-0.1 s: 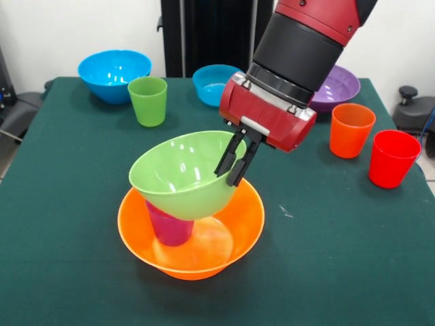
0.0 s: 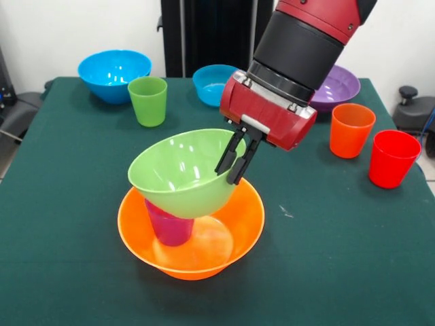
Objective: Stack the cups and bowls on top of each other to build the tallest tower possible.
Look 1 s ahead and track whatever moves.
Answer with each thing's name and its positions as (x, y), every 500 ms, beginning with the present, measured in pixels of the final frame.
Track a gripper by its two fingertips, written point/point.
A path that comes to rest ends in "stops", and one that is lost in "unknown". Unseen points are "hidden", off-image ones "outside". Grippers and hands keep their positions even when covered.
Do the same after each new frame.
green bowl: (187, 174) (172, 164) (148, 144)
gripper: (227, 180)/(227, 180) (209, 171)/(209, 171) (183, 152)/(183, 152)

